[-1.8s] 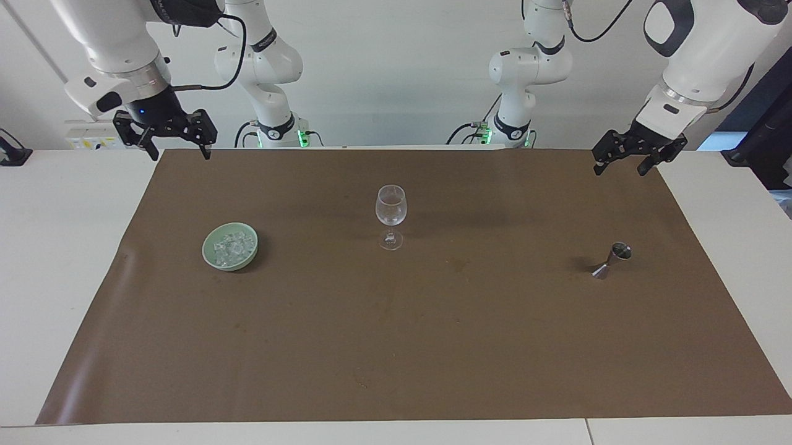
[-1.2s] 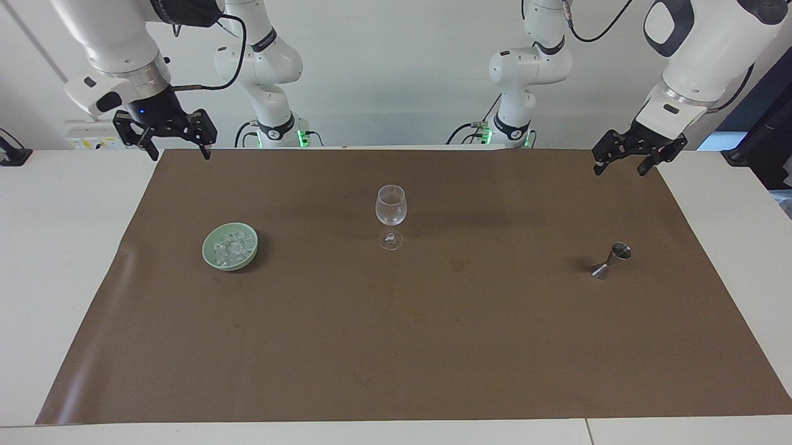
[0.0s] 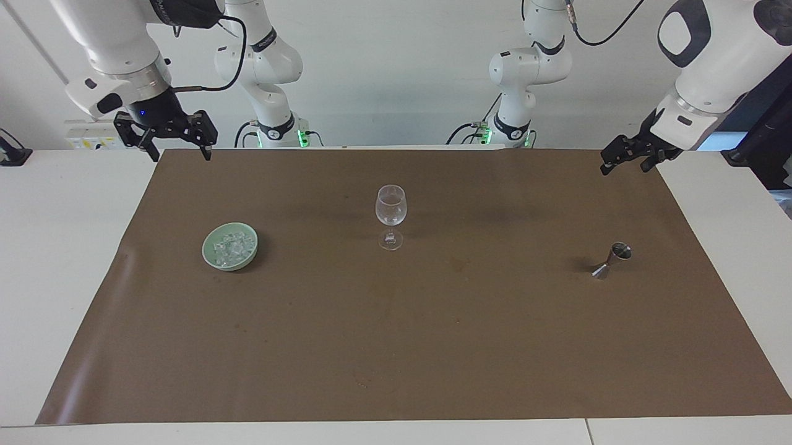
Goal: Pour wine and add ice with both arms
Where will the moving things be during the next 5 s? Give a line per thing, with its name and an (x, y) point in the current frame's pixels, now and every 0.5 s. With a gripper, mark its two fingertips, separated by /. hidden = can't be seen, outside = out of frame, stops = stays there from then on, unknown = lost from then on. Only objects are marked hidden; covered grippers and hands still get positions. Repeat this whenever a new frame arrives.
robot's left gripper: (606, 172)/(643, 169) (635, 219)/(652, 200) (672, 258)/(661, 227) (682, 281)/(659, 250) (645, 270)/(624, 242) (628, 270)/(603, 244) (625, 267)/(597, 243) (617, 271)/(588, 248) (618, 272)/(591, 252) stops

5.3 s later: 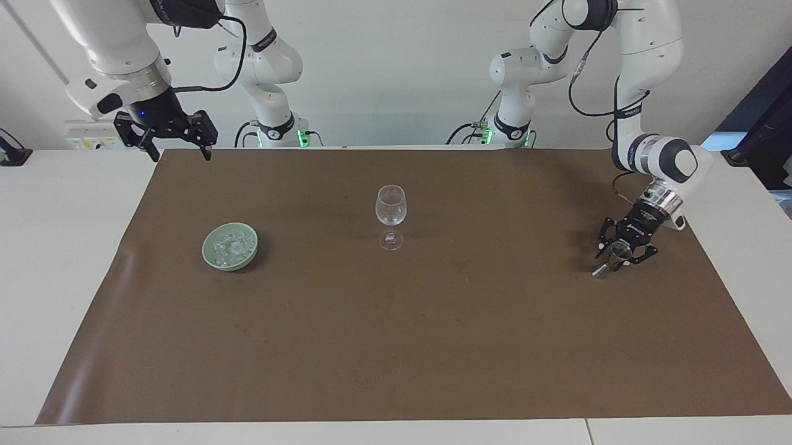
metal jigger: (611, 260) (613, 258) (610, 252) (583, 236) (516, 216) (457, 199) (434, 191) (428, 192) (426, 197) stops
robot's left gripper: (616, 271)/(598, 259) (613, 269)/(605, 264) (618, 263)/(610, 258) (586, 245)/(579, 239) (514, 227)/(508, 221) (455, 209)/(451, 202) (434, 201)/(432, 195) (428, 201)/(427, 195) (422, 205)/(422, 199) stops
robot's right gripper: (158, 158)/(206, 157) (158, 158)/(206, 157) (158, 158)/(206, 157) (158, 158)/(206, 157) (158, 158)/(206, 157) (159, 158)/(207, 157) (177, 175)/(221, 173) (195, 202)/(234, 200) (206, 225)/(243, 223) (215, 244)/(247, 241) (213, 244)/(240, 242)

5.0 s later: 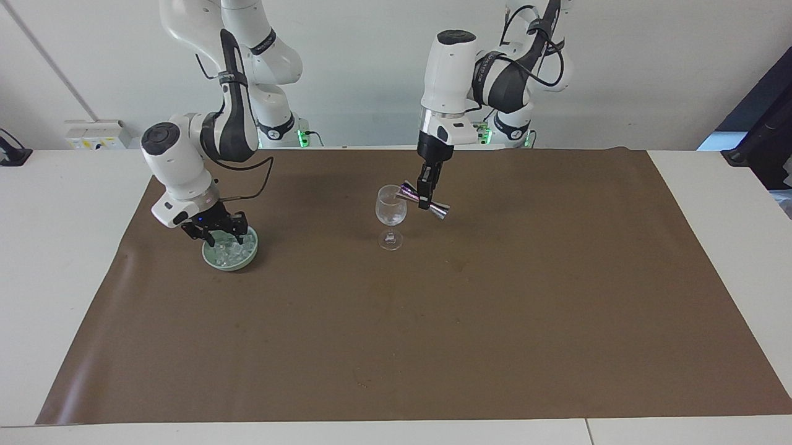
metal jigger: (423, 200) (418, 197) (418, 195) (420, 195) (449, 212) (496, 226) (542, 240) (585, 254) (597, 261) stops
clear ice cube: (234, 247) (234, 247) (234, 247) (234, 247) (234, 247) (234, 247) (234, 248) (235, 248) (247, 236) (343, 205) (387, 192)
robot's left gripper: (423, 208)/(425, 204) (418, 204)/(422, 200) (418, 202)/(422, 198) (418, 202)/(421, 198) (450, 220)/(449, 215) (495, 235)/(492, 229) (548, 251)/(544, 244) (586, 263)/(582, 257) (597, 269)/(593, 263) (595, 269)/(589, 262) (617, 270)/(598, 243)
robot's right gripper: (213, 245)/(240, 242) (219, 247)/(244, 244) (220, 247)/(243, 244) (223, 246)/(244, 244) (224, 248)/(245, 246) (224, 250)/(245, 248) (226, 250)/(244, 249) (231, 250)/(240, 250) (243, 239)/(253, 239) (341, 207)/(352, 207) (392, 191)/(403, 191)

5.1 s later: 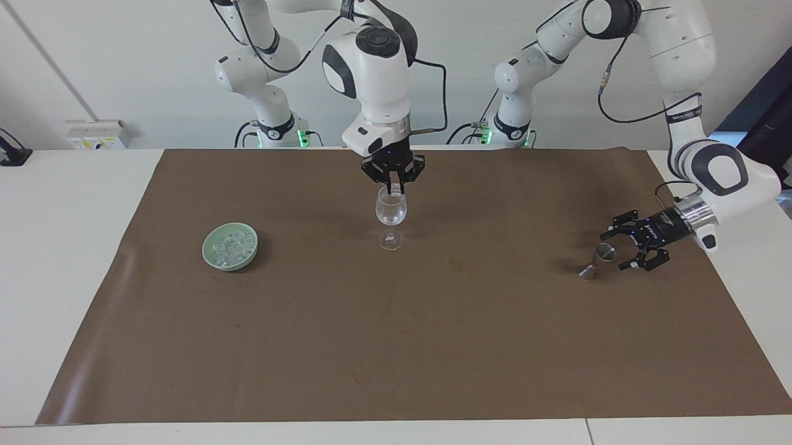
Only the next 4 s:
clear ice cube: (396, 189) (394, 193) (392, 200) (391, 215) stops
robot's left gripper: (620, 267)/(603, 240) (614, 248)/(616, 224) (583, 220)/(608, 208) (572, 201)/(607, 197) (595, 181)/(635, 179) (599, 179)/(639, 177) stops
robot's right gripper: (391, 192)/(401, 192) (389, 193)/(399, 193) (381, 190)/(406, 190) (360, 182)/(396, 183) (235, 179)/(277, 182) (163, 156)/(206, 159) (141, 143)/(186, 145) stops

